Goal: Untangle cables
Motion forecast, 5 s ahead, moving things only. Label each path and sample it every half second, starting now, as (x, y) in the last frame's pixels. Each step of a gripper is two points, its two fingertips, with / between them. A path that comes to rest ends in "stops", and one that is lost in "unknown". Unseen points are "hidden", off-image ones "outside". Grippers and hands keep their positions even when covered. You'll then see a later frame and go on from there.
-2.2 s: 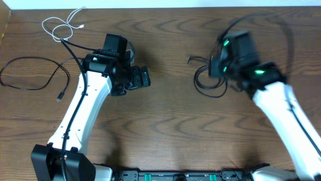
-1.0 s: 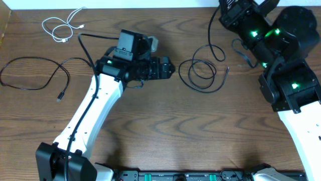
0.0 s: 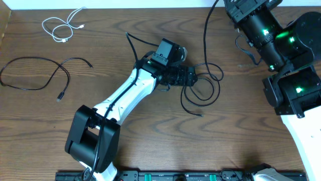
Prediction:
long black USB cable: (203, 79) (204, 80) (210, 83) (196, 83) (197, 75) (187, 79) (192, 76) (193, 79) stops
robot's left gripper: (179, 79)/(197, 80) (190, 80)/(191, 81) (191, 77)/(192, 77) (195, 62)/(196, 62) (194, 51)/(195, 51) (185, 46)/(186, 46) (193, 44)/(194, 45) stops
robot's right gripper: outside outside (259, 25)/(262, 29) (266, 50)/(283, 63) (216, 54)/(239, 55) (191, 60)/(210, 55) (177, 46)/(197, 40) (179, 32)/(190, 30) (182, 28)/(182, 28) (172, 33)/(188, 28) (171, 28)/(174, 27)

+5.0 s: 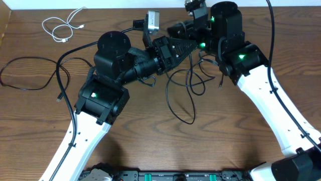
long black USB cable: (191, 79) (189, 78) (190, 77) (211, 72) (209, 73) (206, 77) (203, 83) (202, 84) (201, 84) (195, 76) (185, 70)
robot's left gripper: (196, 44)/(196, 44) (191, 48)/(192, 48) (143, 58)/(151, 51) (151, 46)/(167, 41) (169, 52)/(190, 61) (176, 53)/(195, 66) (187, 51)/(203, 63) (192, 55)/(203, 63) (195, 56)/(199, 59) (195, 45)/(195, 45) (170, 18)/(171, 18)
robot's right gripper: (171, 28)/(174, 27) (178, 26)/(178, 26) (205, 25)/(205, 25) (223, 13)/(223, 13) (216, 15)/(216, 15) (203, 24)/(203, 24) (194, 34)/(194, 34) (194, 34)/(194, 34) (193, 38)/(193, 38) (193, 39)/(201, 41) (237, 33)/(253, 43)

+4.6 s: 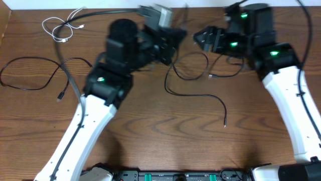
long black USB cable: (194, 74) (183, 69) (160, 83) (124, 101) (101, 111) (92, 115) (83, 117) (74, 118) (70, 120) stops
robot's left gripper: (187, 33)/(188, 34) (168, 20)/(169, 20) (114, 44)/(115, 43) (59, 78)/(60, 77) (33, 95)/(34, 94) outside outside outside outside outside (11, 87)/(23, 70)
robot's right gripper: (195, 37)/(211, 40) (237, 35)/(253, 46) (239, 37)/(257, 47) (240, 38)/(259, 48) (240, 38)/(260, 48) (243, 38)/(264, 49) stops

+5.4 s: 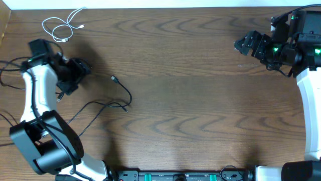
robot's left gripper: (79, 86)/(91, 72) (85, 100)/(99, 81) (96, 115)/(107, 98) (103, 118)/(107, 112) (105, 124)/(108, 119) (108, 109)/(115, 99) (107, 114)/(114, 104) (109, 120)/(114, 112) (107, 110)/(112, 103) (108, 109)/(113, 101) (107, 114)/(112, 106)

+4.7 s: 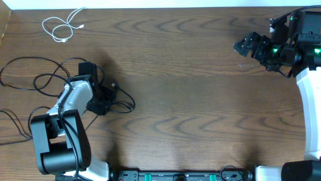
robot's left gripper: (108, 111)/(113, 103) (107, 115)/(111, 108) (107, 124)/(112, 116) (98, 123)/(112, 103) (89, 114)/(104, 92) (86, 112)/(101, 90) stops
robot's right gripper: (236, 46)/(257, 57) (236, 46)/(257, 57) (235, 47)/(257, 59) (235, 47)/(257, 59) (235, 45)/(256, 56) (241, 60)/(263, 68) (243, 92)/(270, 96) (241, 101)/(268, 105) (241, 101)/(268, 105) (241, 101)/(268, 105) (242, 104)/(270, 108)

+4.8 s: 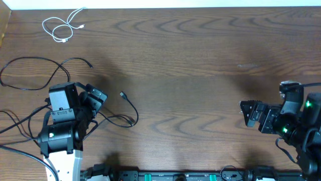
robot's right gripper: (242, 103)/(269, 107) (243, 105)/(271, 108) (244, 107)/(272, 110) (248, 112)/(279, 112) (242, 106)/(273, 101) (242, 100)/(273, 97) (243, 98)/(272, 97) (243, 101)/(271, 100) (235, 102)/(263, 99) (237, 102)/(266, 100) (238, 102)/(266, 100)

